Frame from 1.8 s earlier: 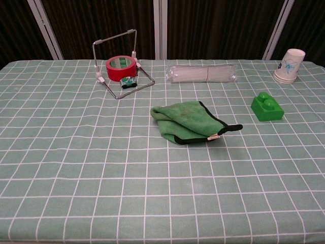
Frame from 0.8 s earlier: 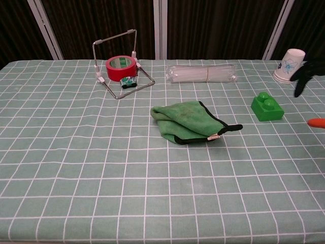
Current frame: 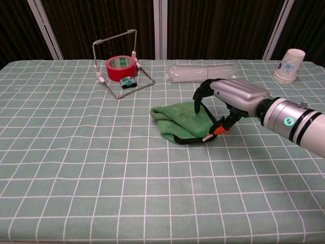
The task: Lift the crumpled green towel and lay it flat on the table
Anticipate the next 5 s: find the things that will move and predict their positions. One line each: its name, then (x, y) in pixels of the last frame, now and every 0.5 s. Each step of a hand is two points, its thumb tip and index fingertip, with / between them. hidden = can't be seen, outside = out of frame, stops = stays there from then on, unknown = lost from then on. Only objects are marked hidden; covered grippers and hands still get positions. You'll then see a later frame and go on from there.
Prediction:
green towel with black trim: (185, 123) (181, 117) (173, 108) (149, 77) (125, 65) (109, 73) (100, 77) (95, 74) (94, 64) (95, 65) (95, 62)
left robot hand: outside outside outside (26, 77)/(30, 52) (57, 75)/(58, 68) (75, 78)/(71, 88) (81, 81)/(77, 94) (85, 86)/(80, 94) (88, 94)/(82, 93) (83, 94)/(78, 92) (69, 84)/(66, 80)
right robot hand: (209, 133)/(197, 112) (194, 106)/(185, 91) (176, 70)/(171, 61) (154, 13)/(150, 6) (95, 25)/(89, 18) (89, 29)/(84, 21) (74, 33)/(70, 25) (62, 19)/(57, 12) (73, 0)/(68, 0) (76, 1)/(71, 0) (94, 1)/(90, 0)

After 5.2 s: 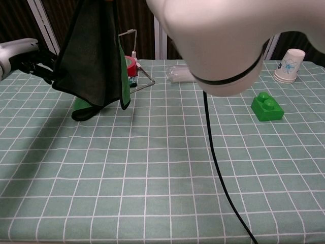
green towel with black trim: (94, 60) (118, 49) (112, 55) (114, 79) (110, 83) (108, 47) (110, 69) (112, 105) (116, 121) (119, 137) (120, 146)
left robot hand: (61, 77)/(59, 73) (39, 41)/(37, 35) (36, 35)/(30, 29) (37, 63)/(27, 58) (39, 69)/(27, 65) (42, 15)/(38, 8) (46, 50)/(39, 44) (47, 99)/(30, 92) (50, 134)/(29, 127) (54, 164)/(61, 140) (57, 163)/(74, 133)
right robot hand: (105, 0)/(102, 0) (147, 1)/(144, 0) (149, 12)/(151, 5) (156, 49)/(158, 41) (162, 55)/(164, 48) (145, 1)/(147, 0) (153, 46)/(157, 37) (166, 97)/(168, 88) (172, 124)/(170, 117) (177, 144)/(169, 138) (181, 164)/(174, 157)

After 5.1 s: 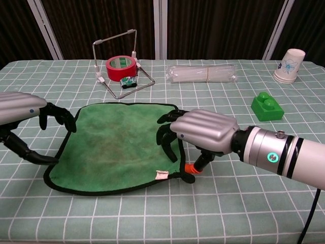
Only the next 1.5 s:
left robot hand: (58, 161)/(74, 131) (58, 154)/(72, 125) outside outside
right robot hand: (182, 168)/(175, 161) (172, 200)/(151, 147) (259, 122)/(241, 81) outside

